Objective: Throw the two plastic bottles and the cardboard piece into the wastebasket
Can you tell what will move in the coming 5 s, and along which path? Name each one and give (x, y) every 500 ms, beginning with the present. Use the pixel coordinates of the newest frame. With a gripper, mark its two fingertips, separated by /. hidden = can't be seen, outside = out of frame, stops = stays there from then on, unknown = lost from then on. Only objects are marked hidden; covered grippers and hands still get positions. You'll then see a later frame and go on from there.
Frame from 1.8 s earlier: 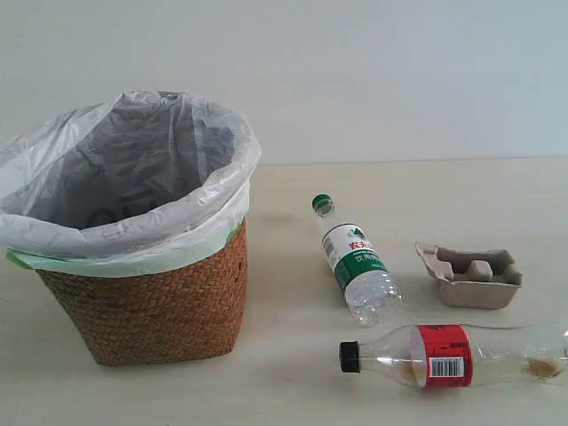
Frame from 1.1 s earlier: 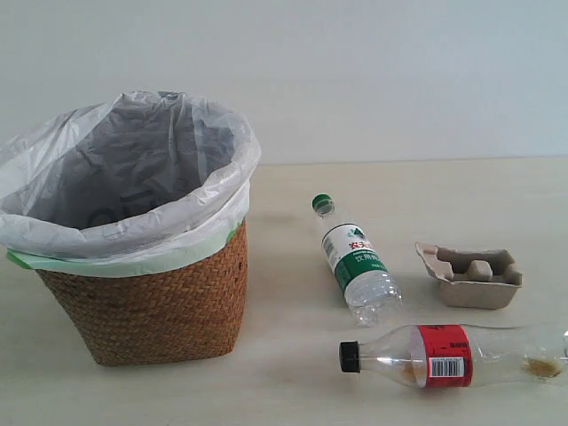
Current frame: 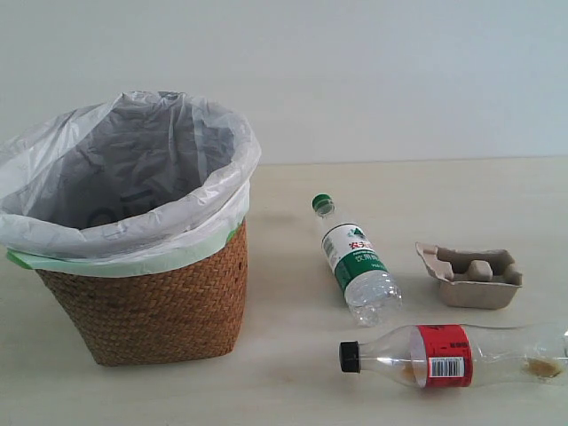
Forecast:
green-label water bottle: (356, 262) (356, 262) (356, 262) (356, 262) (356, 262) (356, 262) (352, 260) (345, 259) (344, 258) (343, 246) (366, 166)
robot's right gripper: outside outside (451, 137)/(479, 137) (358, 188)/(403, 185) (341, 240)/(384, 229) (340, 264)/(381, 252) (339, 280)/(378, 268) (334, 288)/(373, 277) (336, 300)/(374, 288) (335, 297)/(371, 286) (320, 172)/(361, 167)

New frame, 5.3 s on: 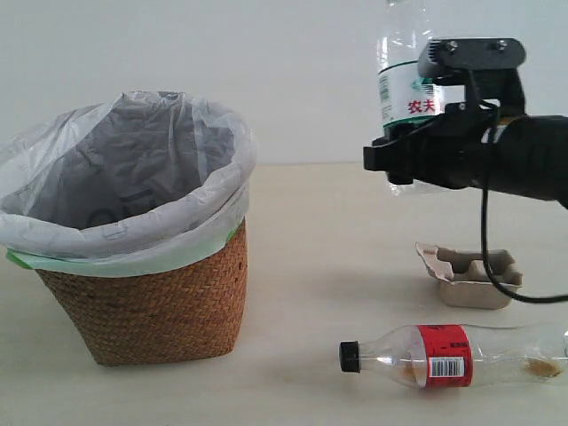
green-label water bottle: (410, 93) (561, 108) (313, 165) (130, 216) (174, 230) stops
red-label cola bottle: (461, 356) (461, 356) (461, 356) (461, 356) (461, 356) (461, 356) (461, 356) (461, 356) (461, 353) (461, 354) (417, 278)
robot's right gripper: (378, 150)/(426, 146) (522, 156)/outside (206, 43)/(279, 51) (317, 73)/(390, 55) (455, 177)/(509, 153) (512, 313)/(543, 271) (558, 361)/(566, 309) (522, 383)/(526, 334) (522, 375)/(523, 326) (512, 407)/(518, 351) (467, 365)/(485, 329)

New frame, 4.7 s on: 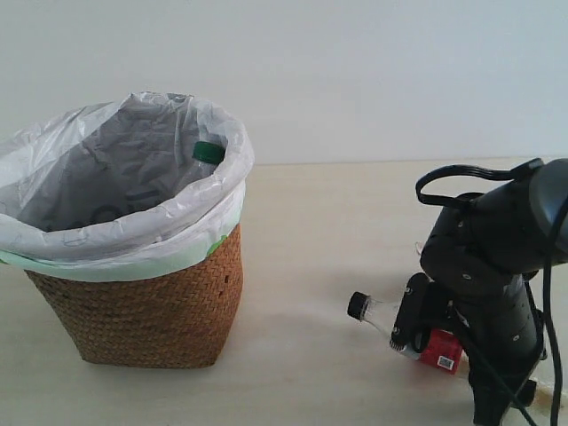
red-label cola bottle: (461, 356) (389, 225) (367, 142) (408, 99) (506, 55) hidden (288, 236) (310, 213) (338, 181) (346, 168) (347, 165)
robot's right gripper: (514, 403)/(521, 362) (393, 286)/(421, 258) (335, 205)/(372, 195) (368, 159)/(406, 155) (450, 105)/(494, 100) outside outside (307, 35)/(362, 33) (353, 113)/(403, 95) (357, 119)/(408, 103) (376, 123)/(429, 105)

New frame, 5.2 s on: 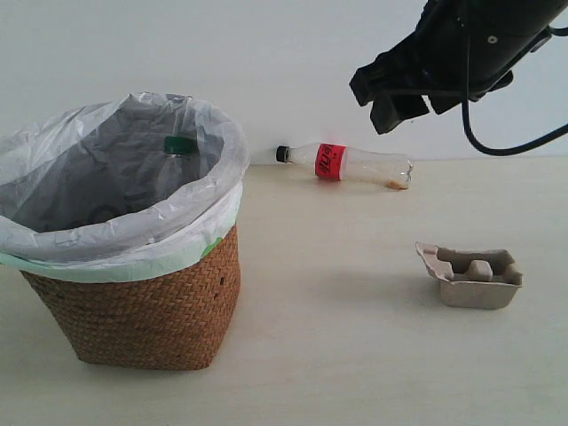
robot's right gripper: (377, 124)/(429, 106) (391, 125)/(444, 105) (395, 128)/(448, 108) (400, 133)/(454, 112) (440, 164)/(495, 145) (408, 177)/(451, 159) (375, 153)/(404, 131) (364, 161)/(385, 135) (375, 175)/(393, 149) (377, 186)/(393, 159) (375, 213)/(391, 186)

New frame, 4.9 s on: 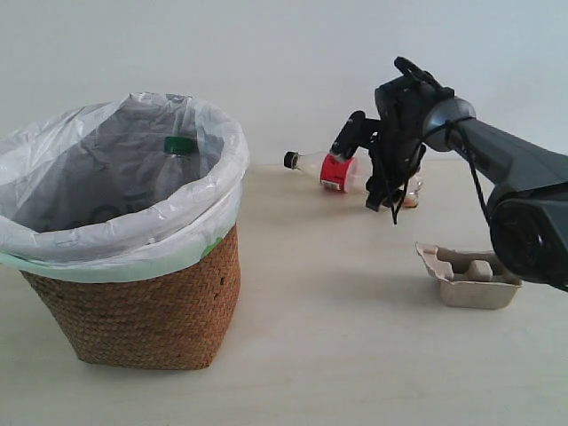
green-label water bottle: (172, 221) (172, 221) (172, 221) (172, 221) (172, 221) (172, 221) (172, 221) (172, 221) (172, 221) (172, 221) (146, 216)
red-label cola bottle: (357, 178) (344, 142) (331, 106) (318, 70) (334, 59) (366, 57) (383, 71) (467, 80) (542, 79) (200, 7) (95, 228)
robot's right gripper: (385, 208)/(400, 181) (352, 227)/(367, 199) (344, 217)/(367, 195) (321, 115)/(357, 103) (333, 110)/(372, 98) (368, 111)/(414, 97) (369, 159)/(421, 153) (359, 136)/(411, 136) (530, 154)/outside outside (290, 17)/(355, 15)

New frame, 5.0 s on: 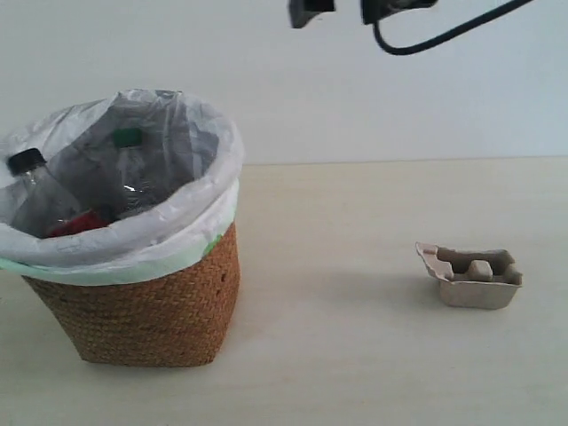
red-label cola bottle: (89, 244) (107, 242) stops
cardboard egg carton piece: (472, 277) (472, 277) (472, 277) (472, 277) (476, 282) (479, 285) stops
robot's right gripper: (307, 20)/(371, 17) (477, 96)/(545, 81) (485, 237)/(522, 201) (480, 272)/(493, 231) (470, 284)/(479, 229) (469, 278)/(484, 224) (473, 269)/(493, 215) (472, 251)/(488, 193) (464, 280)/(482, 224) (450, 280)/(471, 226) (449, 282)/(472, 229)

